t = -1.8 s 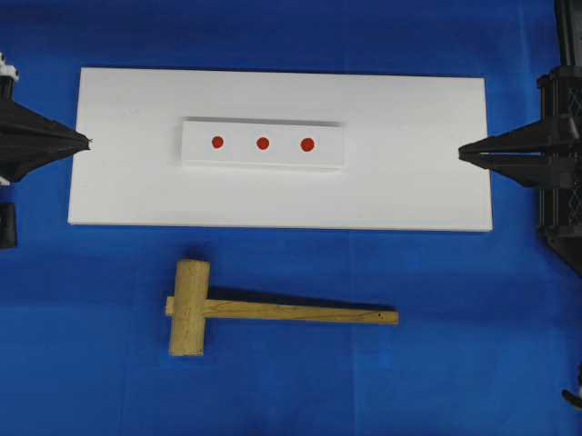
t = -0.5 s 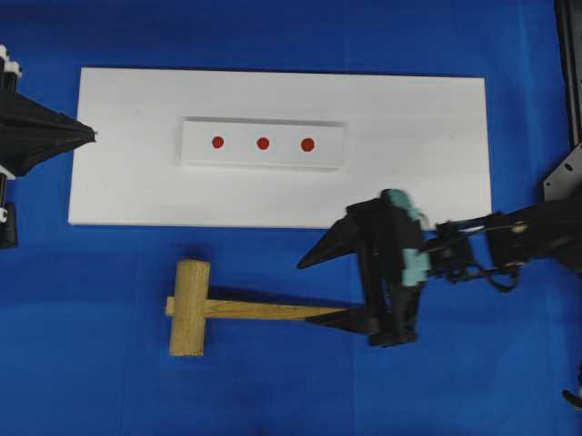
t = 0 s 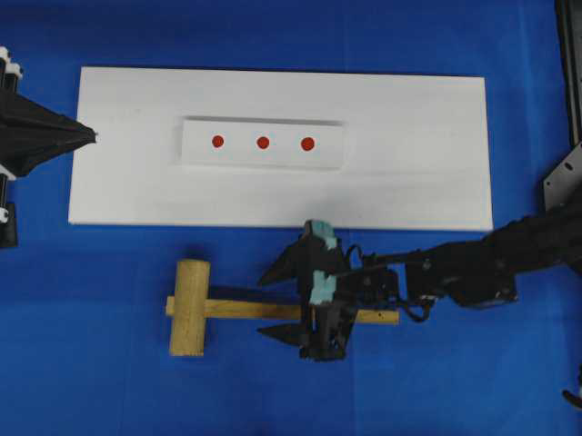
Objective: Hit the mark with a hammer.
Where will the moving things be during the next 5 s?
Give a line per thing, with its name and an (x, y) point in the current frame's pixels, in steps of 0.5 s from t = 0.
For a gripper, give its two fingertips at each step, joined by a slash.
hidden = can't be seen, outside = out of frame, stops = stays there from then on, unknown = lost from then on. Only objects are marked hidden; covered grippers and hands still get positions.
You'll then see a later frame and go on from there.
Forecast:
wooden mallet: (264, 311) (264, 311) (265, 312) (268, 293) (271, 258) (271, 163) (258, 151) (239, 131) (239, 130) (239, 132) (240, 135)
left gripper: (96, 134)/(96, 141) (96, 135)/(96, 143) (96, 135)/(96, 143) (96, 136)/(96, 144) (97, 137)/(97, 145) (97, 138)/(97, 146) (97, 139)/(97, 146) (97, 139)/(97, 146) (95, 135)/(95, 144) (98, 102)/(92, 158) (119, 96)/(116, 152)
right gripper: (258, 283)/(257, 331) (254, 290)/(253, 332) (256, 299)/(256, 321) (260, 280)/(260, 303) (263, 246)/(262, 269) (257, 153)/(256, 173) (242, 138)/(244, 162) (228, 115)/(237, 141) (228, 114)/(238, 140) (227, 116)/(238, 142) (228, 120)/(239, 146)

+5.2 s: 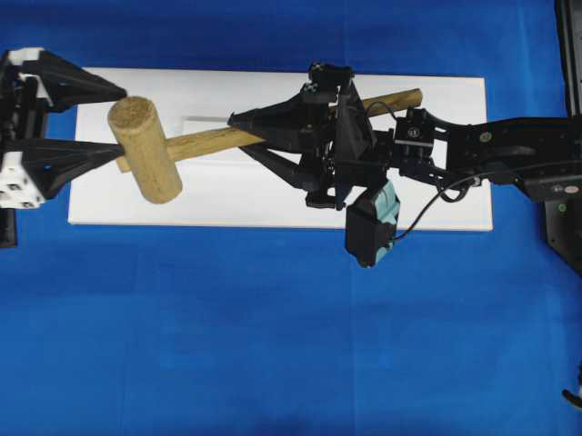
wooden mallet: (240, 136) (240, 134) (242, 132) (242, 135) (241, 140) (237, 149) (234, 157) (233, 161) (233, 163) (237, 162) (267, 158)
left gripper: (126, 94)/(125, 150) (180, 97)/(180, 151) (180, 106)/(179, 141) (181, 109)/(181, 143) (181, 115)/(181, 149) (181, 125)/(180, 162) (181, 135)/(179, 175) (181, 139)/(179, 180) (181, 141)/(179, 182) (176, 137)/(174, 182) (149, 125)/(145, 187)
right gripper: (228, 121)/(239, 147) (228, 118)/(238, 144) (231, 116)/(240, 142) (232, 112)/(238, 147) (234, 113)/(239, 156) (239, 123)/(242, 171) (244, 133)/(246, 186) (245, 153)/(245, 170) (244, 155)/(244, 171) (248, 154)/(249, 170) (280, 151)/(280, 166)

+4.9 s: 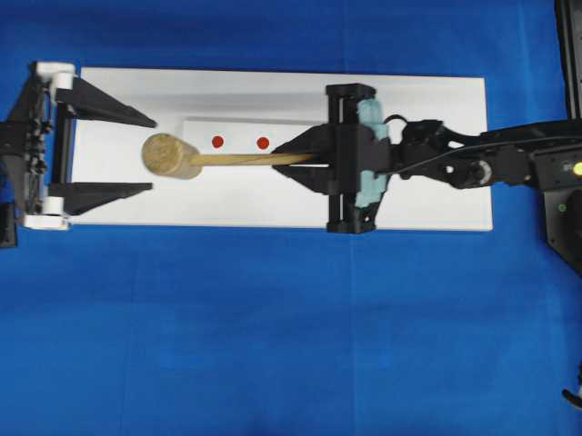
wooden mallet: (258, 160) (308, 147) (305, 132) (302, 117) (275, 117) (278, 140) (296, 129) (322, 121) (329, 134) (345, 129) (358, 129)
left gripper: (156, 124)/(153, 186) (112, 126)/(109, 188) (110, 127)/(106, 188) stops
right gripper: (271, 153)/(272, 167) (325, 141)/(322, 158) (324, 128)/(320, 144) (323, 114)/(318, 131) (297, 113)/(291, 130) (294, 137)/(289, 152) (309, 124)/(304, 139) (341, 117)/(335, 133) (346, 129)/(340, 144) (363, 125)/(357, 141) (376, 125)/(369, 142)

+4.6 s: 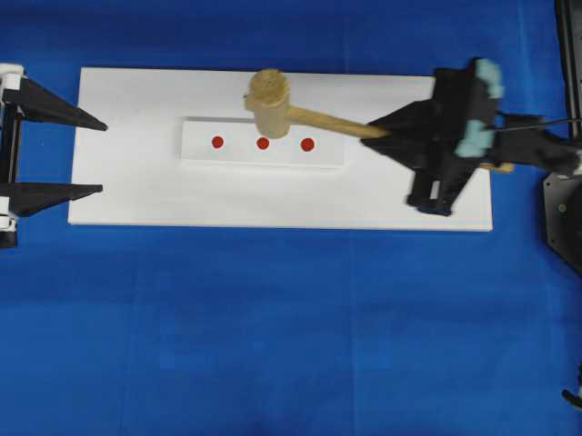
wooden mallet: (348, 128) (361, 130) (373, 131) (385, 133) (346, 144) (307, 155) (269, 166) stops
left gripper: (107, 128)/(104, 188) (107, 128)/(103, 188) (107, 127)/(102, 188) (106, 127)/(102, 188) (112, 127)/(108, 188) (118, 128)/(115, 188) (126, 128)/(123, 188) (185, 128)/(185, 185) (209, 133)/(208, 182) (208, 136)/(208, 174) (201, 138)/(204, 170)
right gripper: (366, 124)/(360, 141) (378, 126)/(371, 142) (390, 127)/(383, 143) (400, 128)/(393, 145) (360, 139)/(354, 155) (320, 150)/(316, 166) (282, 160)/(278, 176) (282, 160)/(278, 176) (282, 160)/(278, 176) (281, 159)/(278, 178) (279, 153)/(277, 186)

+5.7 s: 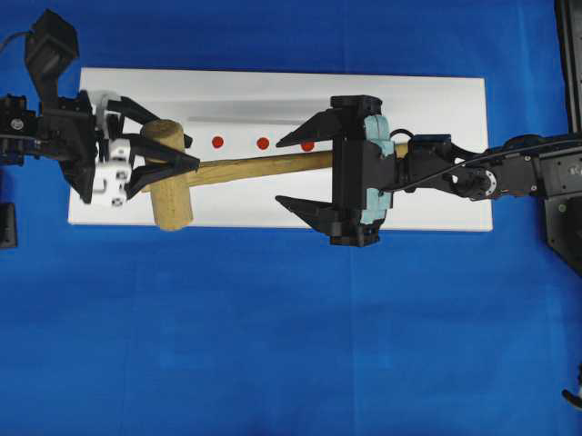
wooden mallet: (268, 166) (267, 169) (266, 173) (266, 174) (269, 175) (299, 173) (335, 167) (334, 167) (326, 246) (292, 289) (276, 298)
left gripper: (192, 141)/(199, 164) (191, 147)/(199, 167) (189, 153)/(198, 169) (188, 152)/(198, 173) (184, 151)/(195, 177) (154, 147)/(160, 179) (117, 140)/(118, 185) (116, 139)/(114, 193) (113, 137)/(109, 192) stops
right gripper: (276, 145)/(276, 198) (268, 152)/(271, 191) (261, 159)/(266, 184) (261, 160)/(266, 184) (264, 162)/(268, 185) (296, 161)/(298, 184) (335, 157)/(335, 179) (336, 158)/(335, 180) (334, 236)/(334, 258) (304, 278)/(304, 301) (287, 287)/(286, 309)

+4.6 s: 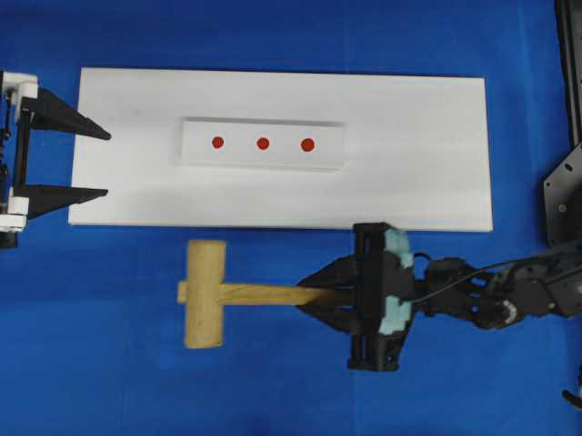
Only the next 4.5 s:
wooden mallet: (285, 295) (274, 298) (263, 301) (265, 306) (271, 311) stops
right gripper: (296, 284)/(296, 307) (284, 288)/(284, 309) (272, 291)/(271, 311) (277, 296)/(274, 316) (285, 301)/(282, 321) (285, 284)/(283, 332) (282, 260)/(281, 313) (282, 216)/(279, 274) (310, 127)/(305, 182) (410, 104)/(406, 166)

